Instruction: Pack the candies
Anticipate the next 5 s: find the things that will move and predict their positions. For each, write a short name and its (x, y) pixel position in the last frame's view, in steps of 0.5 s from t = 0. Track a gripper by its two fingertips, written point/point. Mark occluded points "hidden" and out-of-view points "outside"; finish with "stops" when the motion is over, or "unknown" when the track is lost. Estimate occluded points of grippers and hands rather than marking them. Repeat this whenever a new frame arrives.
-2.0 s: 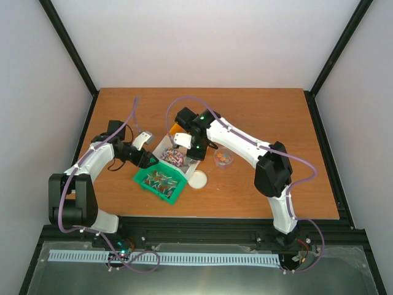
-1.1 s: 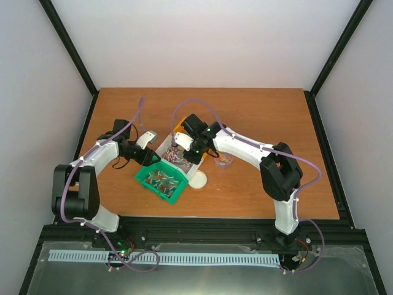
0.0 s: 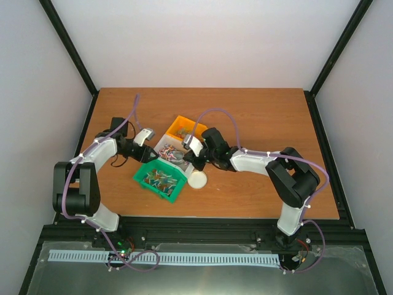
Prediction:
metal scoop: (180, 157) (181, 158) (183, 157) (185, 151) (203, 149) (222, 147) (240, 146) (245, 153) stops
robot's left gripper: (153, 154)/(158, 157) (152, 153)/(158, 156) (151, 149)/(158, 153) (149, 145)/(159, 149) (148, 138)/(159, 143) (151, 139)/(159, 144) stops
robot's right gripper: (183, 158)/(184, 157) (185, 160)/(185, 159) (189, 160)/(190, 159) (193, 155)/(193, 154) (200, 148)/(201, 147) (222, 146)/(222, 145) (252, 150)/(252, 149) (256, 156)/(256, 155) (255, 155)/(255, 154) (252, 155)/(252, 154) (250, 153)/(250, 152)

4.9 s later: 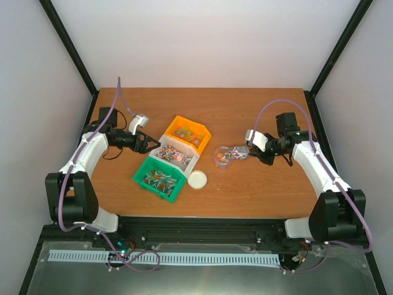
metal scoop: (242, 152) (242, 152) (242, 149) (229, 143) (203, 148) (188, 152) (183, 153) (181, 153) (179, 153) (179, 154) (192, 149)
robot's left gripper: (152, 139)/(160, 145) (152, 139)/(160, 145) (151, 141)/(160, 146) (149, 144)/(158, 149) (146, 152)/(156, 158) (146, 153)/(154, 158) (151, 155)/(157, 160) (154, 154)/(159, 158) (153, 152)/(157, 155) (151, 152)/(156, 155) (149, 147)/(157, 152)
robot's right gripper: (250, 154)/(251, 153) (250, 151)/(250, 150) (250, 150)/(251, 149) (244, 142)/(244, 141) (206, 148)/(206, 146) (193, 152)/(194, 151) (188, 152)/(188, 152) (183, 153)/(184, 152) (185, 156)/(186, 155) (189, 156)/(190, 155) (202, 151)/(202, 151)

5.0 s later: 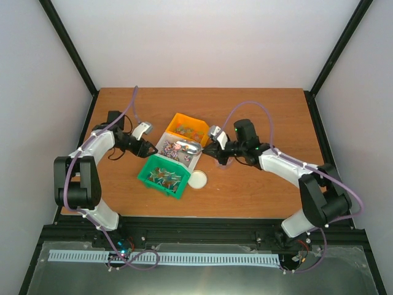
green candy bin: (164, 176) (164, 176) (164, 176) (164, 176) (164, 176) (164, 176) (164, 176) (161, 174) (151, 169) stops
white candy bin: (177, 151) (177, 151) (177, 151) (177, 151) (177, 151) (177, 151) (177, 151) (175, 150) (170, 148) stops
metal scoop: (193, 148) (214, 148) (234, 153) (238, 152) (241, 152) (239, 152) (239, 150) (239, 145) (252, 129) (260, 132) (256, 138)
robot's left gripper: (149, 147)/(157, 151) (146, 144)/(157, 150) (146, 143)/(156, 150) (146, 144)/(156, 151) (146, 146)/(157, 153) (144, 149)/(155, 157) (142, 150)/(153, 159) (138, 148)/(149, 157) (130, 137)/(143, 146) (131, 123)/(147, 135) (134, 126)/(150, 138)
robot's right gripper: (202, 151)/(203, 150) (227, 151)/(227, 150) (247, 155)/(247, 154) (251, 155)/(251, 154) (250, 153)/(250, 152) (248, 152)/(248, 151) (248, 150)/(248, 149) (246, 147)/(246, 146) (262, 130)/(263, 129) (266, 136)/(267, 135) (261, 143)/(264, 141)

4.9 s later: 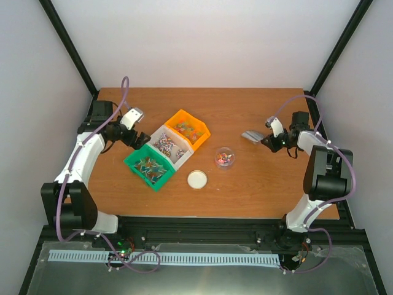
metal scoop: (255, 137) (261, 141) (261, 141) (261, 141) (263, 141) (261, 141) (261, 141) hidden hidden hidden (261, 141)
round jar lid: (197, 179) (197, 179) (197, 179) (197, 179) (197, 179) (198, 179) (196, 178) (195, 175) (196, 178) (200, 178) (204, 172)
robot's left gripper: (134, 126)/(150, 139) (131, 122)/(148, 134) (126, 120)/(145, 131) (129, 127)/(147, 138) (129, 128)/(147, 140) (131, 129)/(148, 142) (136, 134)/(151, 149) (160, 151)/(162, 175) (187, 168)/(179, 188) (197, 174)/(194, 182) (199, 174)/(198, 177)
robot's right gripper: (262, 142)/(264, 141) (258, 147)/(267, 139) (233, 134)/(243, 119) (199, 171)/(203, 158) (200, 176)/(202, 168) (200, 173)/(200, 171) (200, 171)/(200, 171) (196, 163)/(196, 163) (196, 172)/(196, 172) (196, 174)/(196, 174) (203, 168)/(203, 165)

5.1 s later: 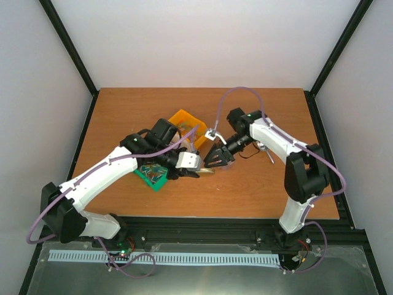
round jar lid: (205, 171) (206, 165) (212, 163) (212, 164) (221, 143) (222, 144) (223, 146) (223, 148) (223, 150) stops
robot's left gripper: (199, 174)/(199, 177) (203, 167)/(203, 168) (209, 163)/(208, 165) (210, 163)/(209, 165) (201, 123)/(207, 146) (216, 132)/(217, 158) (221, 134)/(221, 160) (223, 135)/(220, 161) (225, 137)/(222, 163) (225, 140)/(222, 163) (223, 145)/(222, 165)
robot's right gripper: (205, 166)/(205, 162) (224, 159)/(226, 149) (219, 164)/(220, 155) (219, 160)/(219, 159) (230, 139)/(230, 139) (231, 140)/(231, 141) (230, 141)/(231, 142) (230, 144)/(231, 144) (229, 146)/(230, 146) (229, 147)/(230, 147) (236, 142)/(241, 142)

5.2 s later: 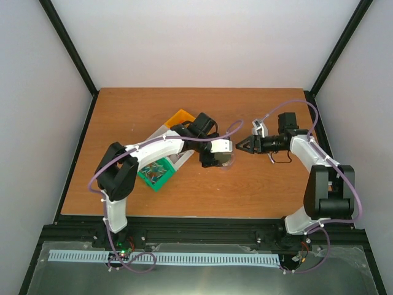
round jar lid: (223, 154) (224, 154) (225, 155) (225, 156) (226, 157) (226, 156) (224, 153) (224, 153) (224, 154) (220, 157) (213, 165)
clear candy jar: (225, 158) (225, 159) (225, 159) (225, 159) (225, 159) (225, 159) (224, 158) (224, 158) (224, 158) (220, 161) (213, 169)
robot's left gripper: (221, 146)/(221, 165) (223, 144)/(224, 163) (224, 145)/(226, 163) (225, 146)/(226, 164) (224, 147)/(225, 167) (222, 146)/(225, 165) (220, 145)/(223, 161) (219, 142)/(223, 155) (220, 146)/(223, 152) (218, 149)/(219, 154) (208, 159)/(210, 165)
robot's right gripper: (237, 146)/(243, 147) (235, 149)/(242, 151) (231, 152)/(237, 153) (230, 154)/(236, 155) (230, 154)/(236, 156) (228, 154)/(233, 155) (227, 152)/(233, 153) (227, 153)/(232, 154) (227, 150)/(233, 151) (223, 153)/(225, 153) (213, 162)/(215, 162)

